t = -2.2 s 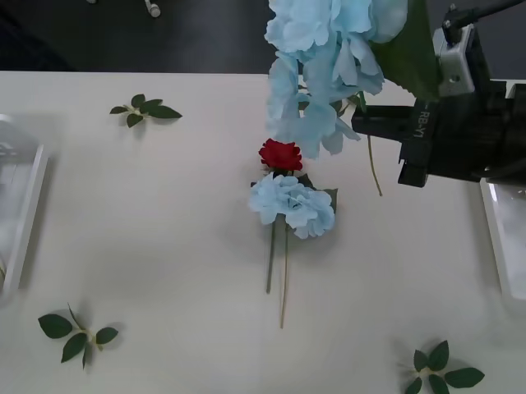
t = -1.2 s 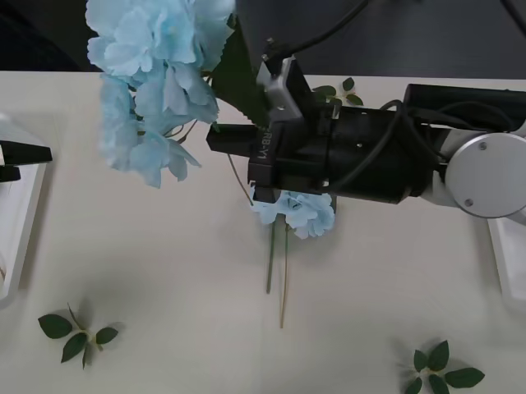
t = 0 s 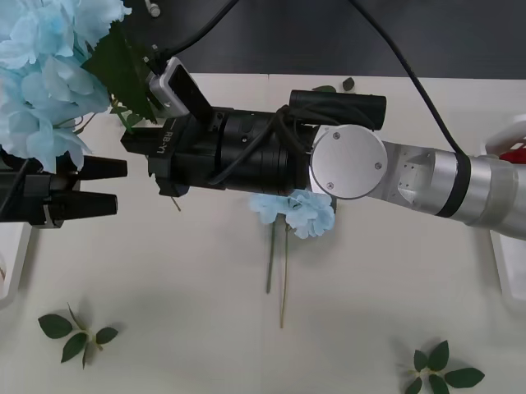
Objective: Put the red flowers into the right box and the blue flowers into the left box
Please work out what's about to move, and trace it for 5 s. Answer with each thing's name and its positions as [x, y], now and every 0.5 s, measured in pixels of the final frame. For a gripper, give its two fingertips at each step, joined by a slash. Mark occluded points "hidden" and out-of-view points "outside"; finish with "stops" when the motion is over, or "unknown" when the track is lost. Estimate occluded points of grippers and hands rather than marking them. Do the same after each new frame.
blue hydrangea flower: [74, 86] [74, 86] [74, 86] [74, 86] [75, 80] [71, 68] [46, 75] [8, 111] hidden hidden hidden
robot's left gripper: [113, 204]/[124, 172] [133, 192]/[137, 159] [158, 191]/[161, 160] [164, 180]/[165, 160] [166, 170]/[166, 170] [163, 154]/[163, 154] [136, 163]/[136, 163] [41, 200]/[41, 200] outside outside outside
robot's right gripper: [124, 136]/[124, 136] [124, 136]/[124, 136] [124, 136]/[124, 136] [124, 136]/[124, 136] [123, 136]/[124, 134] [108, 161]/[138, 111] [106, 168]/[139, 116] [151, 129]/[184, 82] [246, 146]/[256, 104] [301, 178]/[308, 147] [299, 238]/[322, 213]

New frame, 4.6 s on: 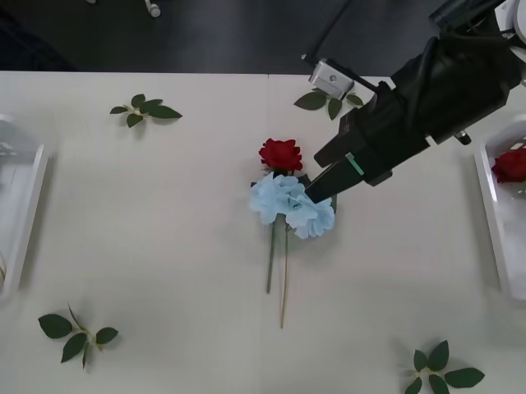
blue hydrangea flower: hidden hidden [3, 144] [9, 160] [16, 176] [18, 182] stops
blue hydrangea flower: [292, 231] [292, 231] [292, 231] [292, 231] [292, 231] [292, 231] [292, 231] [293, 232] [297, 234] [309, 228] [339, 198]
robot's left gripper: outside outside outside outside outside outside [32, 173]/[31, 169] [24, 202]/[38, 170] [40, 196]/[48, 154] [60, 201]/[72, 158] [58, 223]/[73, 175]
robot's right gripper: [309, 191]/[316, 162] [296, 251]/[325, 229] [275, 270]/[321, 266] [270, 278]/[317, 279] [265, 265]/[310, 267] [270, 263]/[313, 265] [277, 261]/[320, 264] [277, 254]/[319, 256] [296, 255]/[305, 255] [297, 259]/[298, 259] [341, 217]/[341, 217]

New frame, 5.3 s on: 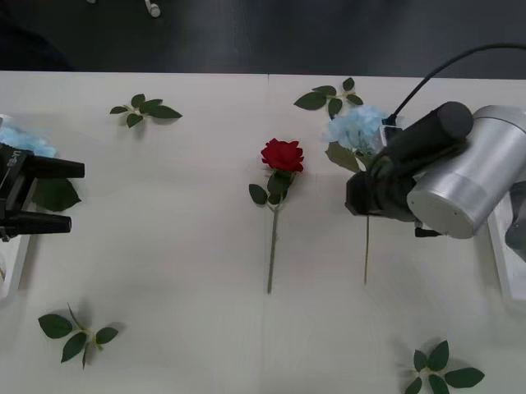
blue hydrangea flower: [368, 170] [431, 179] [431, 191] [432, 208] [432, 227] [427, 224] [427, 224] [426, 224] [425, 224] [424, 224] [420, 225]
robot's left gripper: [69, 221]/[82, 173] [77, 224]/[91, 177] stops
robot's right gripper: [366, 202]/[366, 202] [428, 210]/[428, 210] [427, 211]/[435, 211] [414, 205]/[447, 209] [414, 206]/[447, 208] [414, 207]/[446, 209] [407, 213]/[441, 215] [439, 255]/[475, 258] [426, 258]/[459, 260] [417, 259]/[447, 261] [408, 252]/[427, 252]

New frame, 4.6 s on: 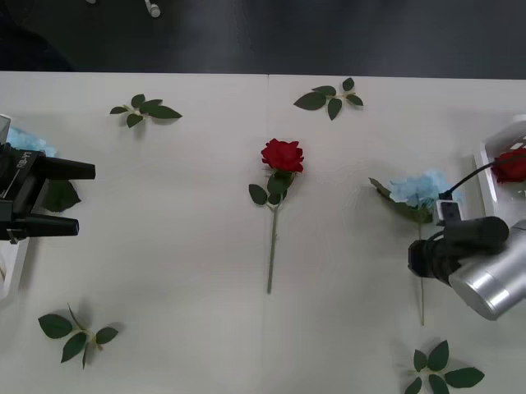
blue hydrangea flower: [423, 224] [419, 226] [417, 190] [396, 118] [323, 89] [215, 91] [129, 97] [94, 109] [107, 126] [116, 134] [117, 130]
robot's left gripper: [76, 224]/[92, 175] [76, 224]/[92, 175] [76, 224]/[92, 175] [76, 224]/[92, 174] [75, 223]/[92, 173] [75, 223]/[93, 173] [112, 233]/[129, 185] [129, 242]/[146, 195] [149, 246]/[164, 200] [158, 233]/[165, 212] [162, 222]/[162, 221]
robot's right gripper: [414, 258]/[444, 261] [413, 252]/[423, 252] [412, 236]/[412, 236] [398, 138]/[398, 138] [315, 163]/[315, 163] [226, 148]/[226, 148] [136, 147]/[136, 147] [115, 158]/[116, 157] [115, 158]/[116, 157] [103, 179]/[127, 138] [101, 182]/[129, 135]

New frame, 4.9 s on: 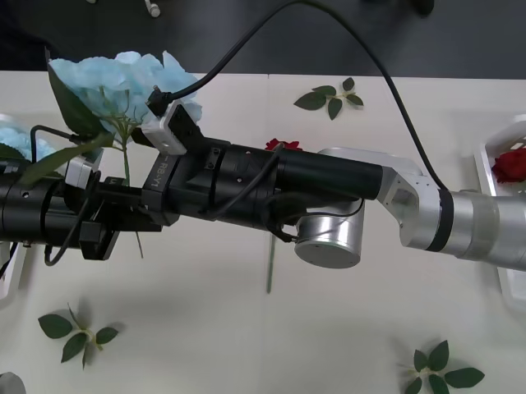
blue hydrangea flower: [118, 131] [111, 127] [105, 123] [64, 128] [10, 135] hidden hidden hidden hidden hidden [2, 227]
robot's left gripper: [162, 222]/[162, 222] [161, 221]/[161, 220] [160, 218]/[161, 217] [141, 215]/[141, 214] [42, 212]/[42, 212] outside outside outside outside outside outside
robot's right gripper: [101, 182]/[129, 135] [101, 182]/[129, 135] [117, 180]/[144, 132] [213, 175]/[233, 125] [282, 191]/[308, 160] [280, 203]/[315, 197] [262, 216]/[301, 221] [255, 224]/[292, 230] [260, 226]/[295, 229] stops

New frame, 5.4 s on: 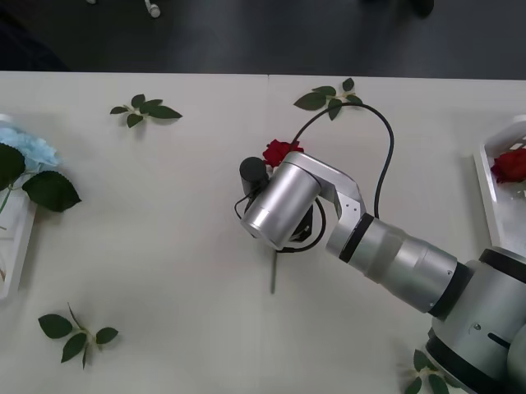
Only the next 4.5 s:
red rose: [279, 202] [327, 150] [382, 101] [463, 89] [524, 92] hidden hidden hidden hidden hidden
robot's left gripper: outside [5, 238]/[12, 197] [48, 207]/[56, 168] [54, 197]/[63, 157] stops
robot's right gripper: [275, 229]/[277, 229] [311, 204]/[312, 204] [385, 137]/[385, 137] [486, 132]/[487, 132] outside outside outside outside outside outside

